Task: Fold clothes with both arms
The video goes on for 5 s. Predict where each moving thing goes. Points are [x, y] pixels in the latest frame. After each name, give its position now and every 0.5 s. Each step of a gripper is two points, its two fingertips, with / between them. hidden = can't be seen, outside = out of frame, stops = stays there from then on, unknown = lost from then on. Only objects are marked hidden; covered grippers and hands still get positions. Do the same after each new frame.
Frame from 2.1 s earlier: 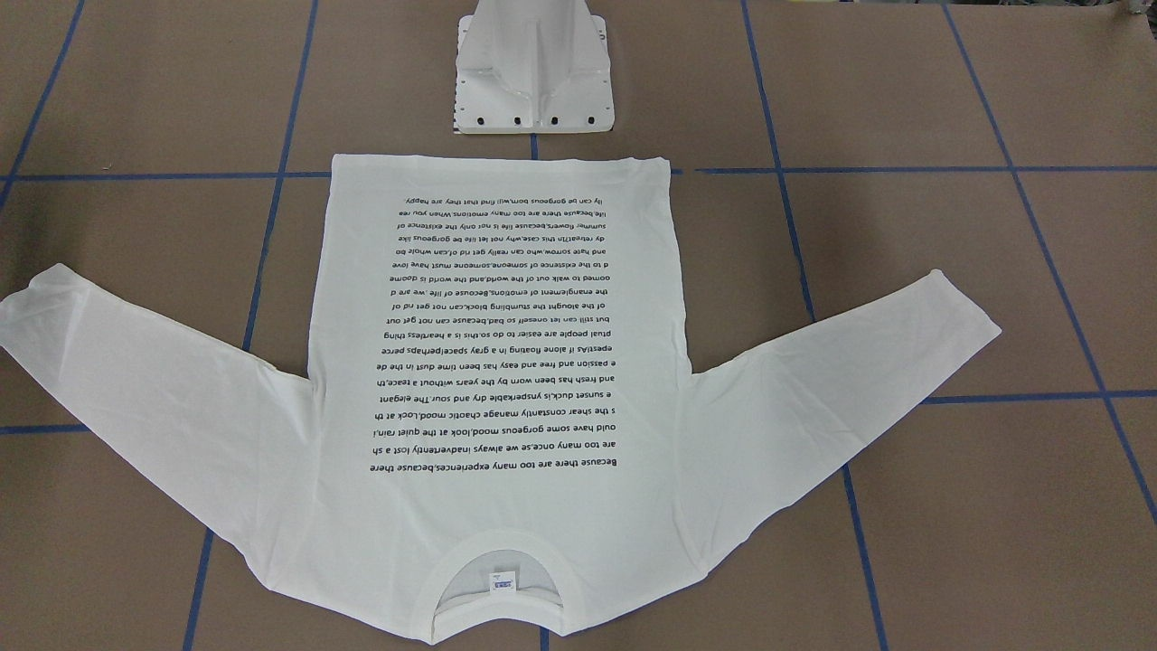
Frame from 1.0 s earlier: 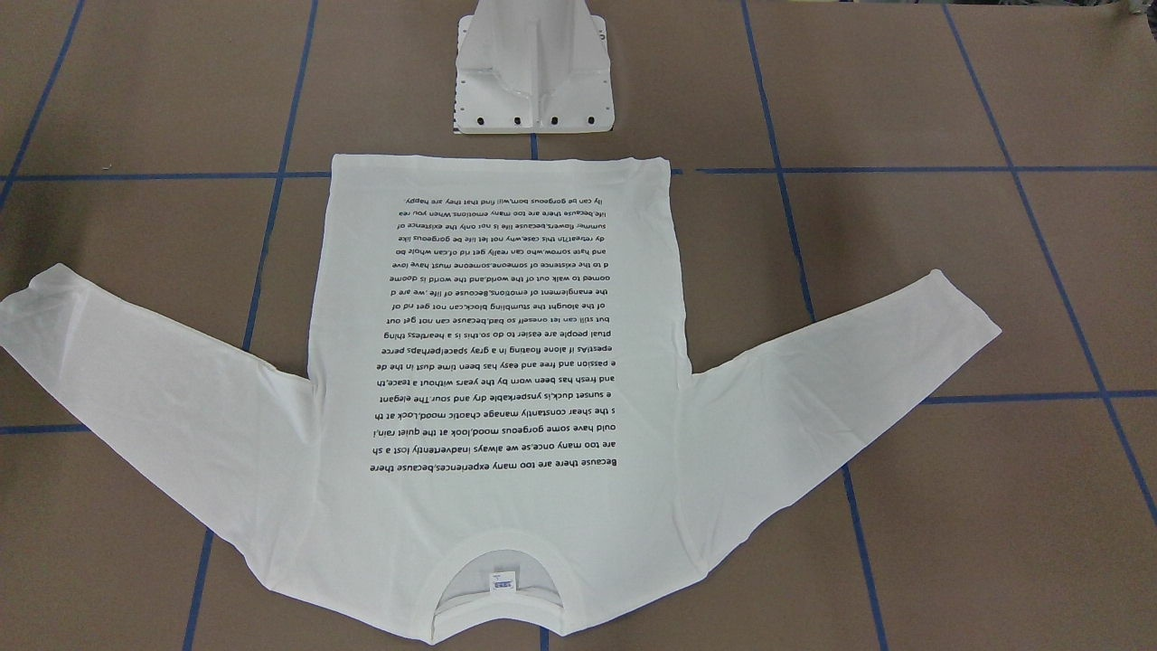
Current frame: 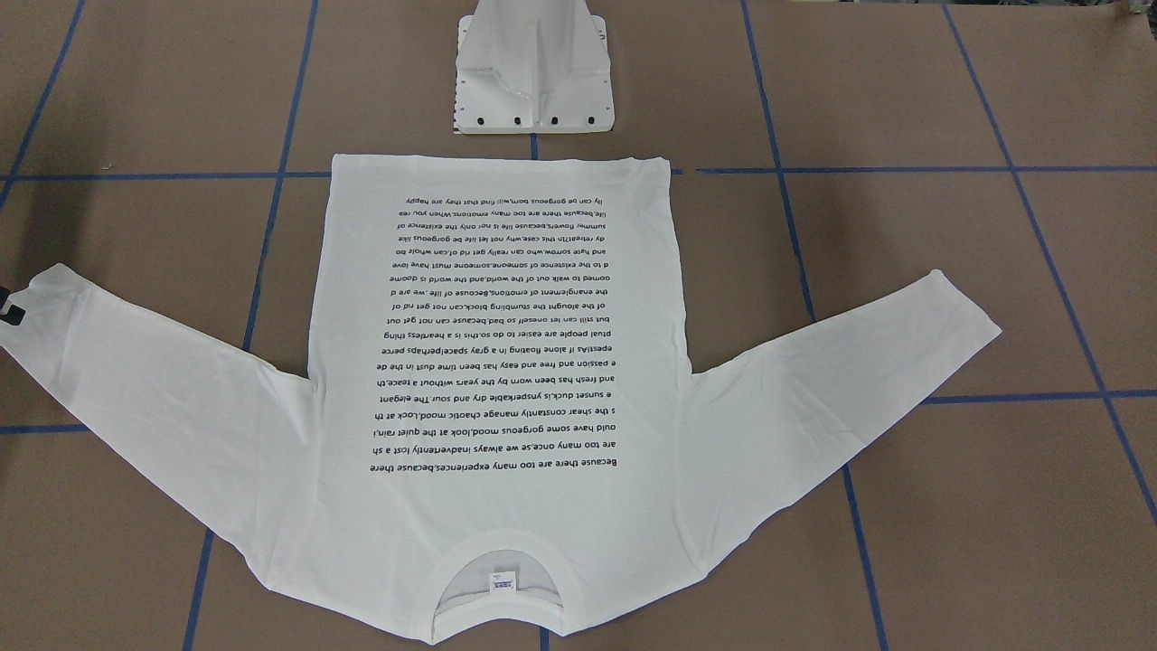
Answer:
white long-sleeve printed shirt: [494, 403] [494, 403] [494, 403] [494, 403] [494, 403] [494, 403] [494, 403] [494, 403] [496, 405] [511, 405] [525, 403]
robot's right gripper: [18, 320]/outside [36, 310]/outside [36, 304]/outside [42, 302]/[0, 291] [39, 298]/[0, 287] [33, 296]/[15, 291] [26, 294]/[26, 294] [27, 297]/[26, 297] [54, 331]/[54, 331] [163, 386]/[163, 386] [372, 402]/[372, 402]

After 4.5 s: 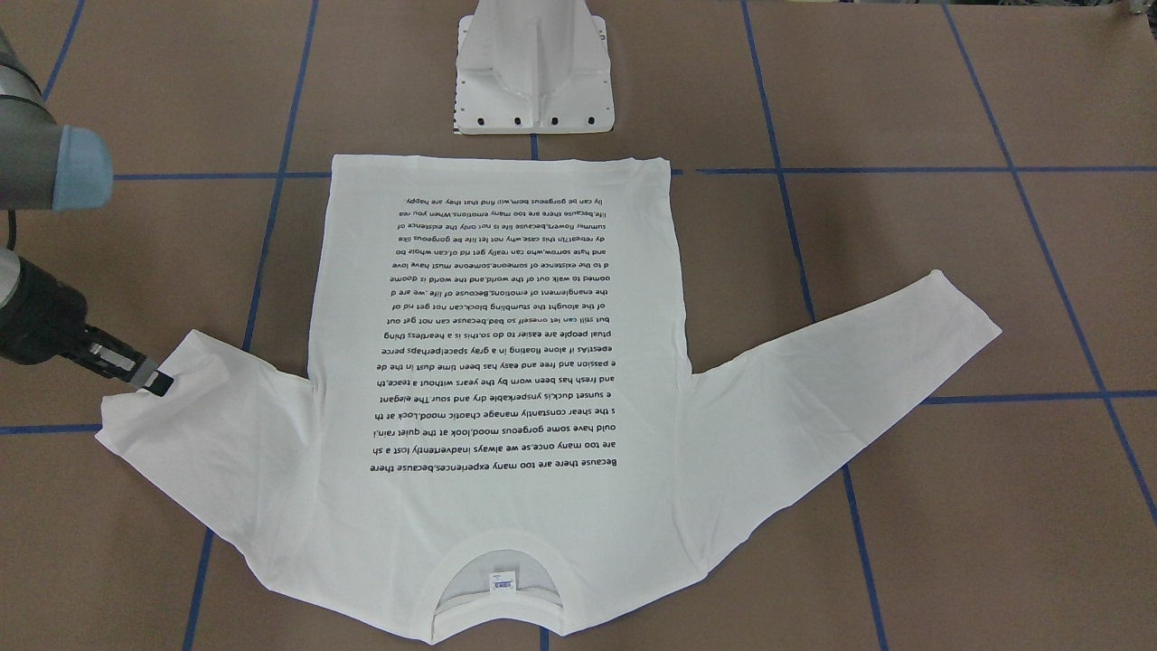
white long-sleeve printed shirt: [512, 405] [525, 403] [538, 402] [545, 400] stops
robot's left gripper: outside outside outside outside outside outside outside outside outside/[1155, 300] [1123, 337]/[1056, 317] [1070, 338]/[1015, 325]
robot's right gripper: [169, 387]/[168, 387] [378, 403]/[378, 403] [531, 409]/[531, 409] [592, 390]/[592, 390] [639, 356]/[638, 356] [654, 337]/[654, 337] [665, 325]/[664, 325] [681, 324]/[651, 322] [684, 336]/[623, 330] [534, 392]/[470, 374] [396, 400]/[343, 375]

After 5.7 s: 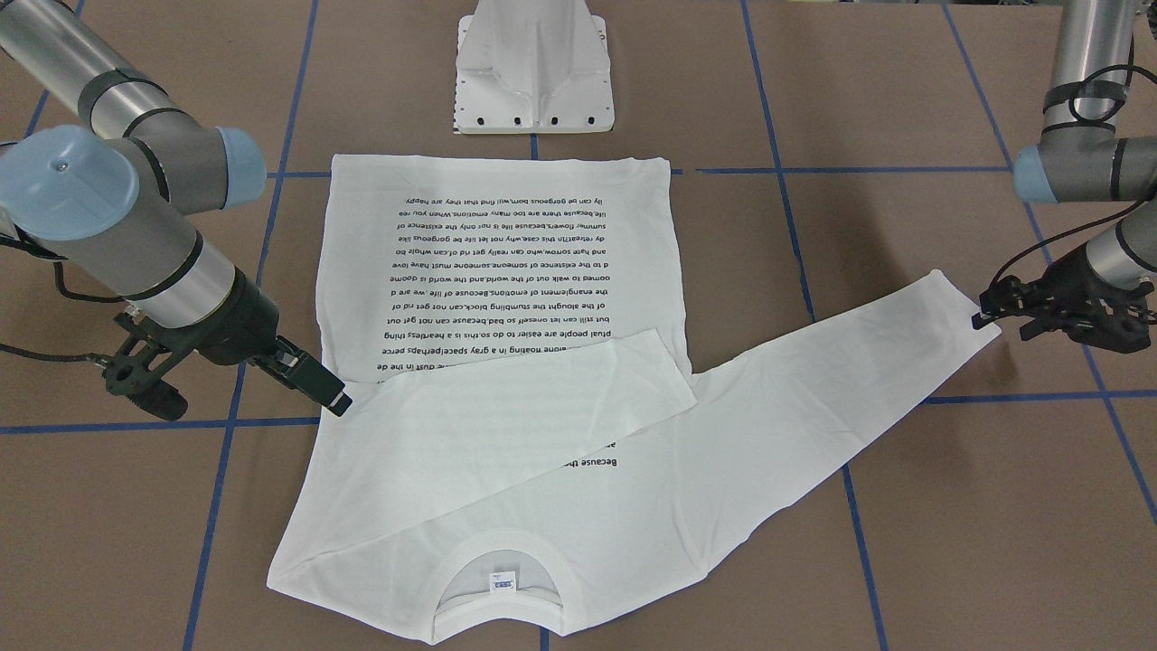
white long-sleeve printed shirt: [551, 398] [551, 398] [551, 398] [551, 398] [551, 398] [544, 398] [527, 398] [512, 397] [501, 396] stops
robot's left gripper: [1019, 336]/[974, 325] [1011, 332]/[969, 322] [1006, 331]/[966, 321] [999, 330]/[967, 323] [974, 326]/[973, 326] [920, 313]/[919, 313] [756, 326]/[755, 326] [510, 338]/[508, 337] [381, 324]/[379, 324] [359, 306]/[358, 305] [350, 299]/[348, 299]
robot's right gripper: [345, 408]/[296, 379] [344, 408]/[296, 379] [344, 408]/[295, 379] [344, 407]/[296, 378] [346, 410]/[297, 381] [324, 412]/[276, 383] [240, 420]/[190, 394] [173, 417]/[119, 395] [163, 416]/[107, 396] stops

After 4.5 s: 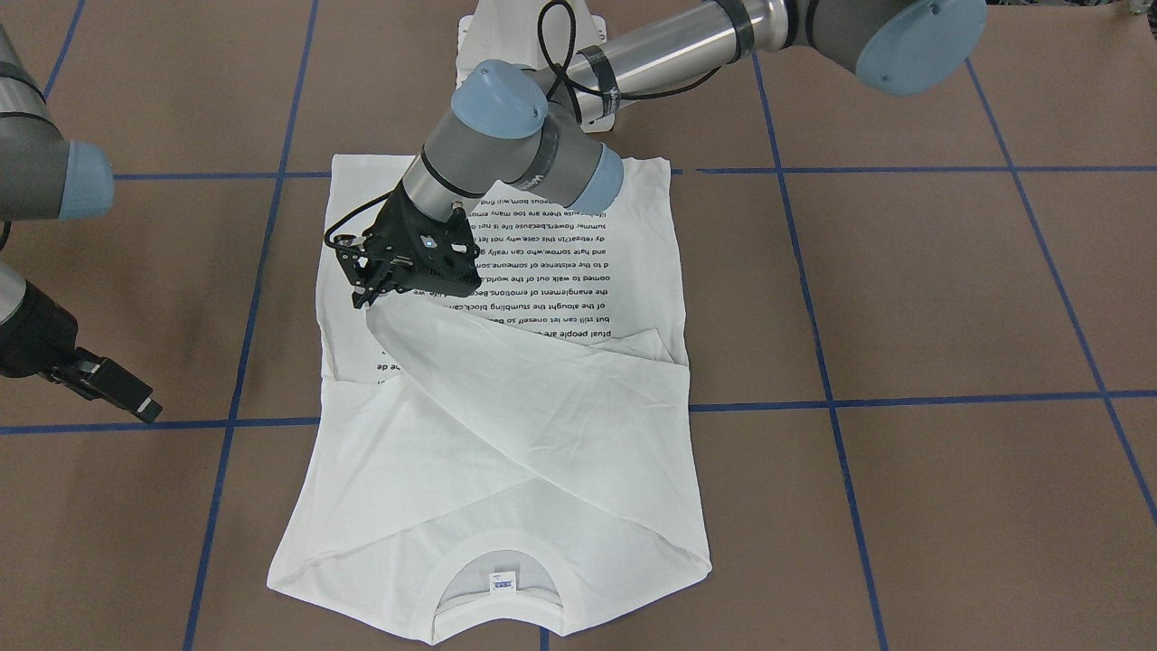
robot's left gripper: [359, 305]/[357, 305] [350, 299]/[348, 299] [342, 299]/[340, 299] [334, 307]/[330, 307] [328, 321]/[302, 317] [340, 335]/[293, 328] [407, 337]/[362, 331] [555, 291]/[513, 281] [598, 268]/[556, 257] stops
robot's right gripper: [155, 415]/[100, 395] [154, 414]/[99, 393] [154, 415]/[99, 395] [155, 417]/[100, 396] [155, 416]/[100, 395] [179, 405]/[126, 383] [290, 327]/[243, 306] [329, 229]/[292, 209] [347, 190]/[316, 169] [353, 174]/[324, 153] [355, 169]/[326, 149]

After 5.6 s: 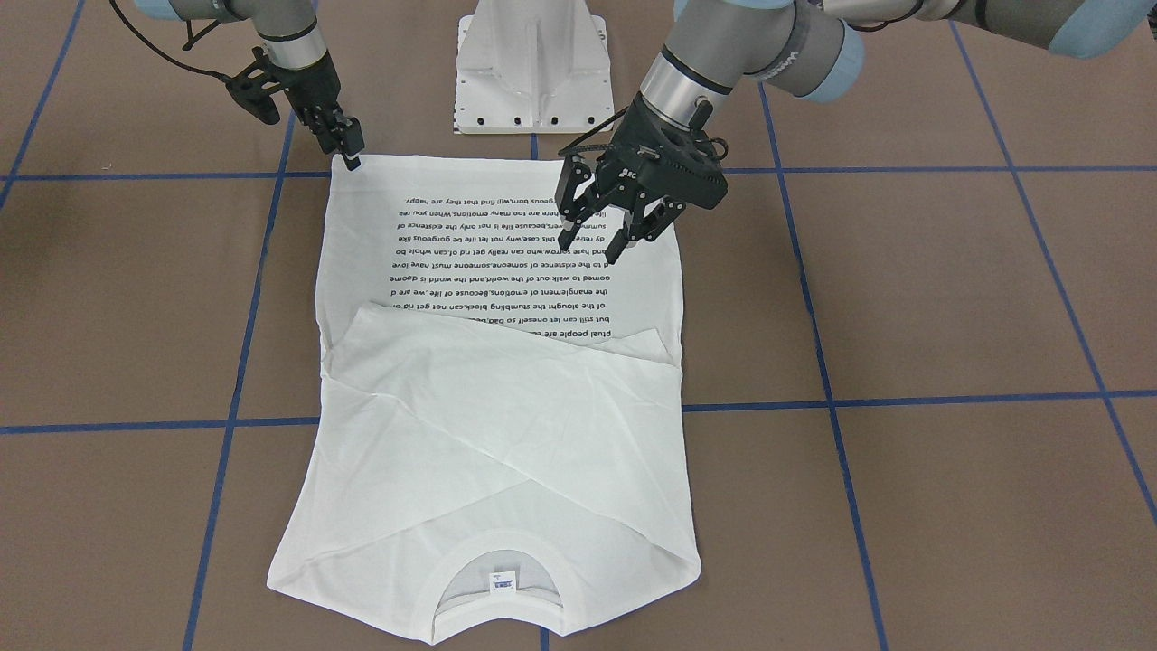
robot's left gripper: [606, 261]/[563, 248] [608, 260]/[564, 247] [610, 251]/[566, 237] [647, 204]/[610, 197] [660, 162]/[629, 163] [667, 152]/[640, 154] [673, 160]/[646, 163] [675, 162]/[649, 165] [672, 163]/[651, 166] [662, 165]/[660, 165] [652, 154]/[652, 154]
robot's right gripper: [354, 168]/[330, 152] [349, 166]/[334, 156] [345, 158]/[343, 157] [350, 149]/[349, 148] stops

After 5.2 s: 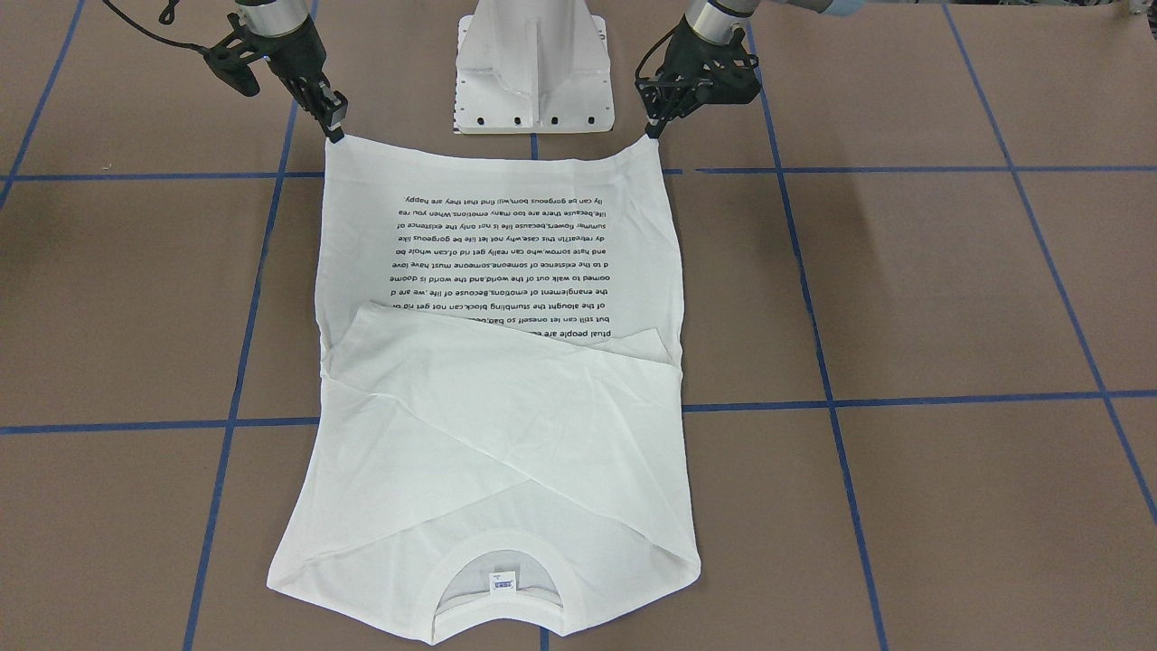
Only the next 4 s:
white long-sleeve printed shirt: [495, 391] [506, 368] [515, 347] [515, 350] [515, 363] [514, 390] [513, 417] [513, 426] [512, 434]
robot's left gripper: [649, 138]/[649, 138] [661, 113]/[661, 113] [674, 92]/[674, 92] [661, 82]/[661, 82] [655, 154]/[654, 154] [685, 254]/[684, 254] [702, 346]/[702, 346] [720, 425]/[719, 425] [718, 468]/[717, 468]
robot's right gripper: [337, 141]/[336, 140] [336, 129]/[335, 129] [343, 120]/[342, 119] [341, 122]/[340, 122] [314, 158]/[313, 157] [303, 248]/[302, 247] [291, 351]/[289, 350] [291, 430]/[289, 428] [289, 475]/[288, 474]

